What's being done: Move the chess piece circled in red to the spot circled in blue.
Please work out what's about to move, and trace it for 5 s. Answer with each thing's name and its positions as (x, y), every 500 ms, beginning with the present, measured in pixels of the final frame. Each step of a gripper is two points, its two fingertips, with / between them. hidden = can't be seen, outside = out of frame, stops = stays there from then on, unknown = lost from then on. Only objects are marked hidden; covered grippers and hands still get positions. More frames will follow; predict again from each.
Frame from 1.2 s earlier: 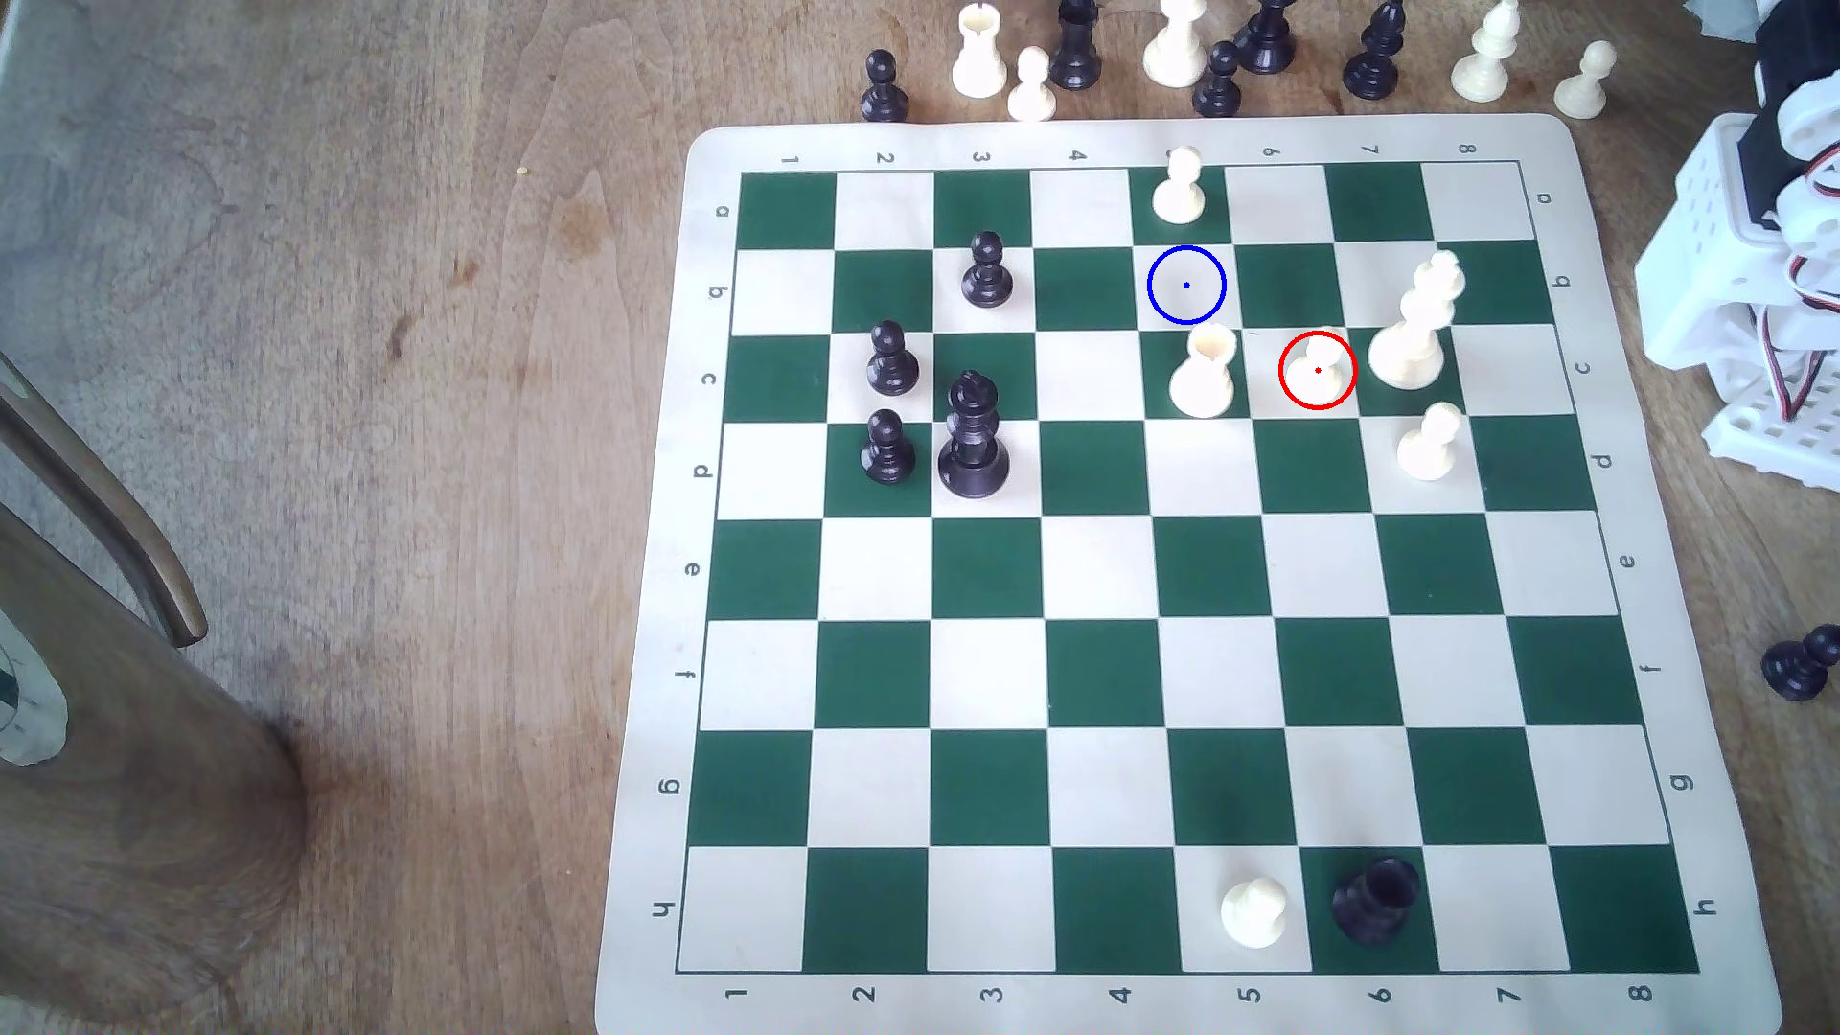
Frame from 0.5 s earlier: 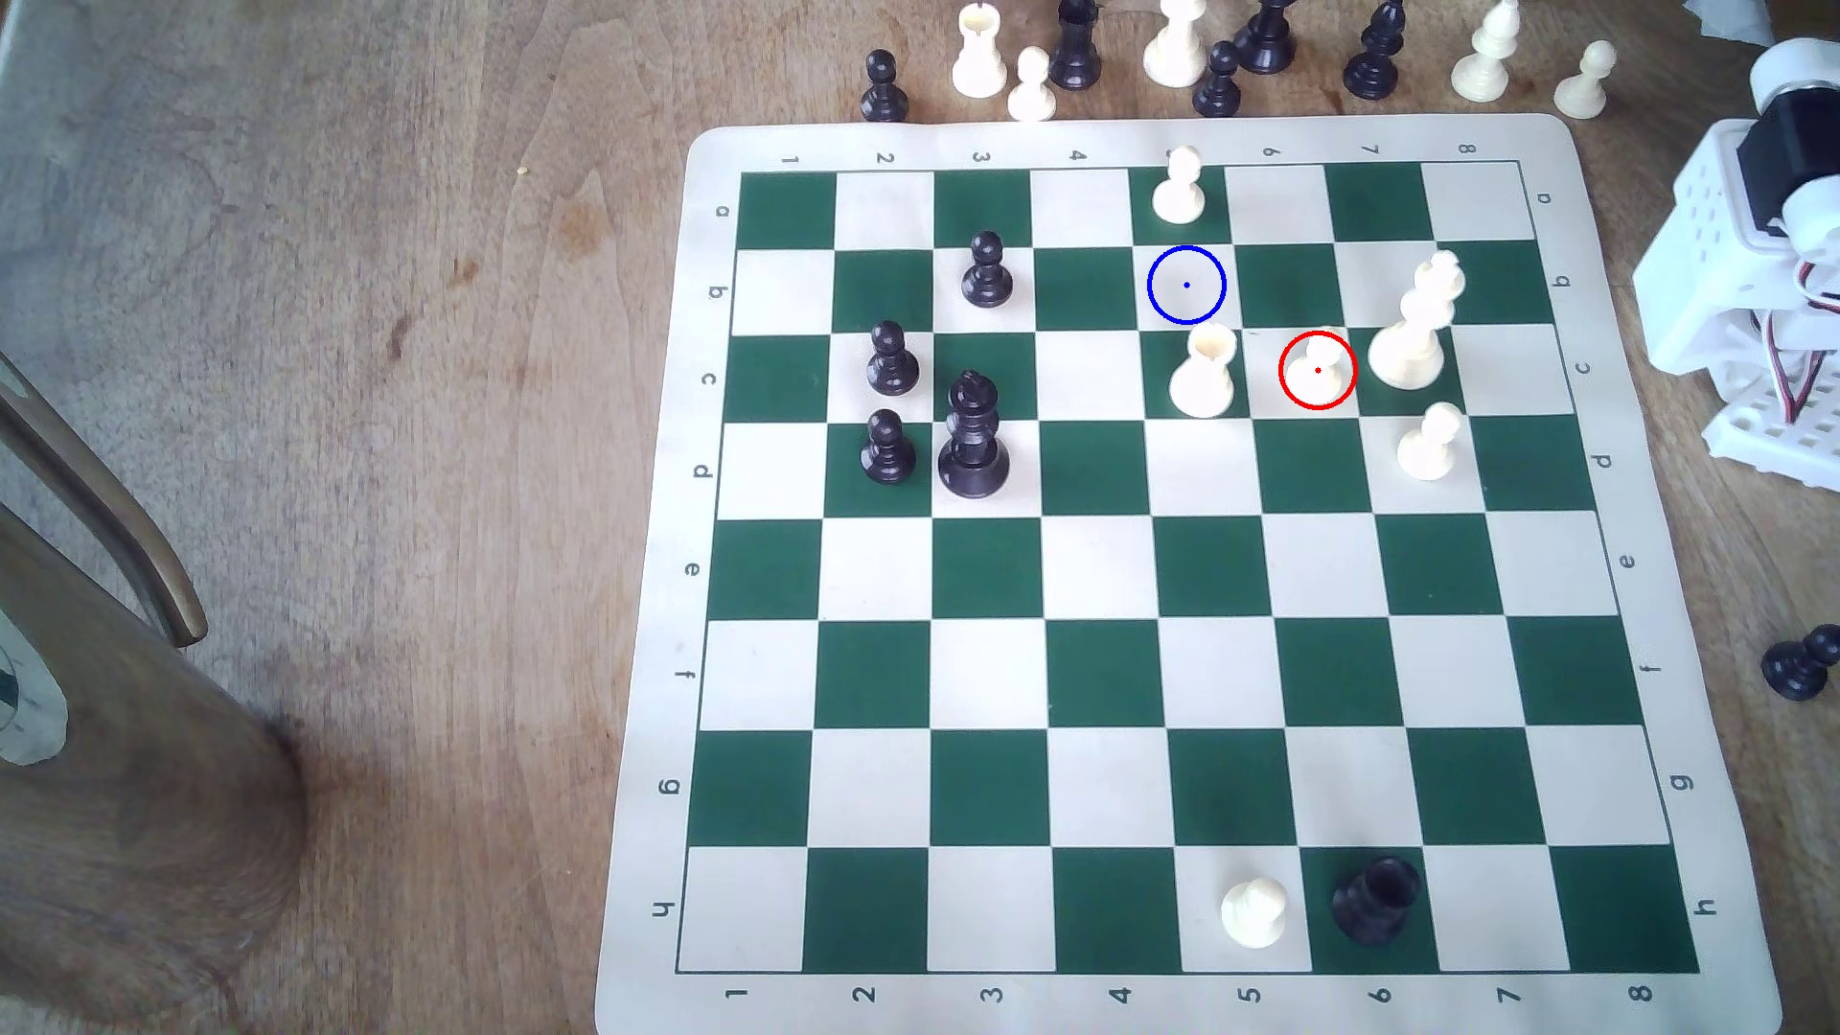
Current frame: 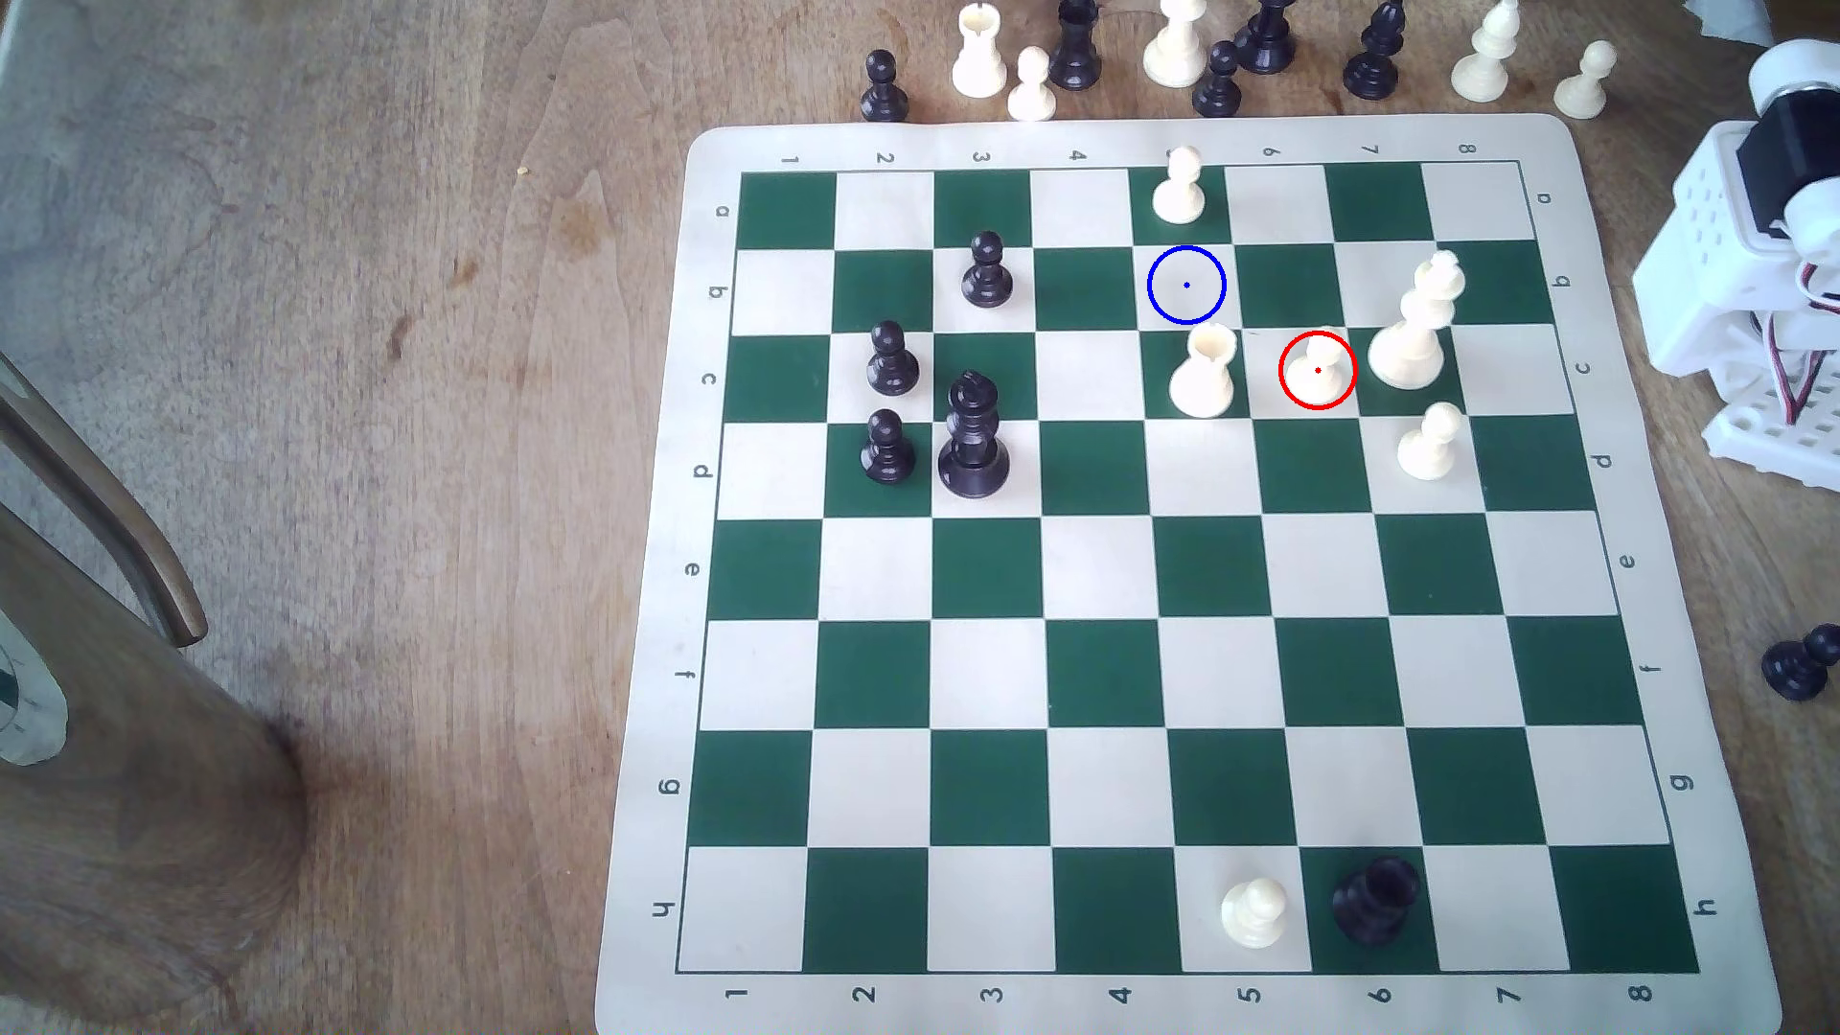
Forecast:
gripper: outside outside outside (1351, 59)/outside (1342, 192)/(1337, 144) (1323, 274)/(1320, 222) (1315, 356)/(1311, 306) (1319, 385)/(1313, 335) (1312, 404)/(1306, 354) (1314, 406)/(1311, 376) (1307, 406)/(1305, 384)

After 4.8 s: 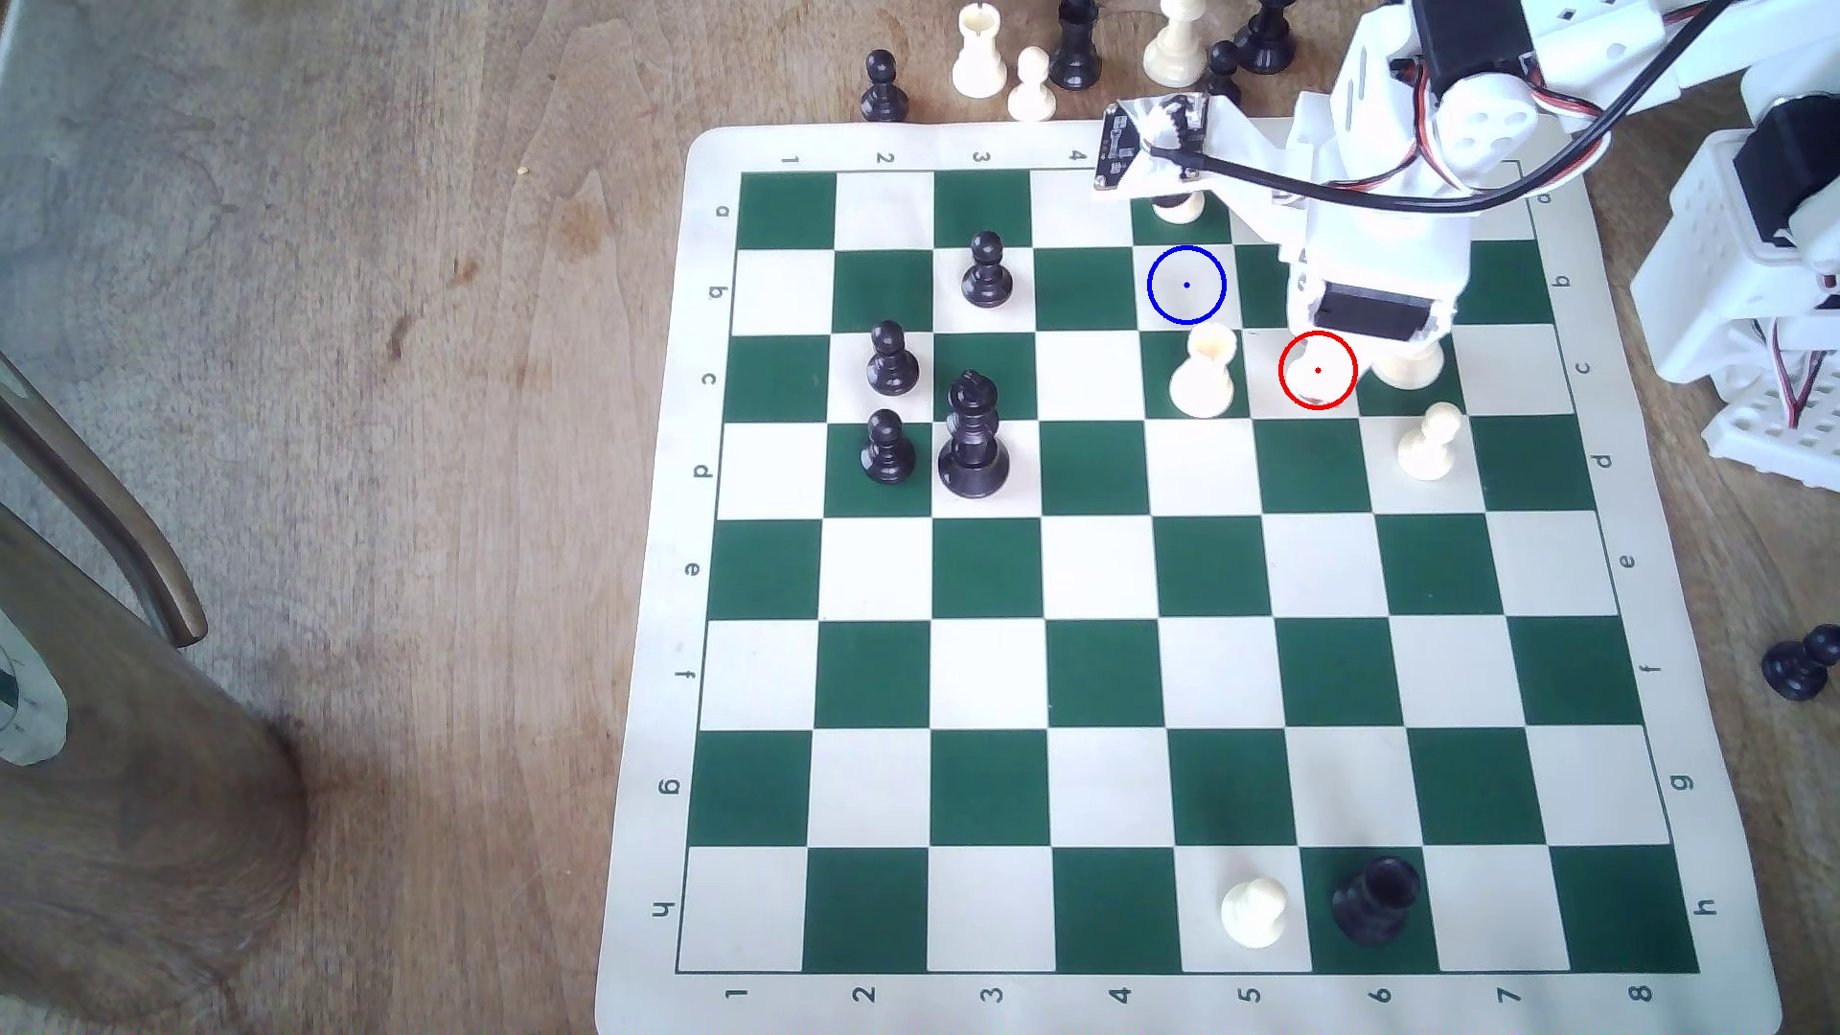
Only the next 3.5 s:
white pawn: (1317, 368) (1317, 368) (1291, 263) (1267, 139) (1202, 195) (1190, 265) (1190, 279) (1190, 282)
gripper: (1307, 406)/(1304, 381) (1309, 405)/(1308, 396) (1285, 293)/(1284, 283) (1218, 131)/(1219, 122) (1168, 230)/(1170, 222) (1154, 289)/(1156, 281) (1154, 298)/(1155, 290) (1155, 304)/(1156, 296)

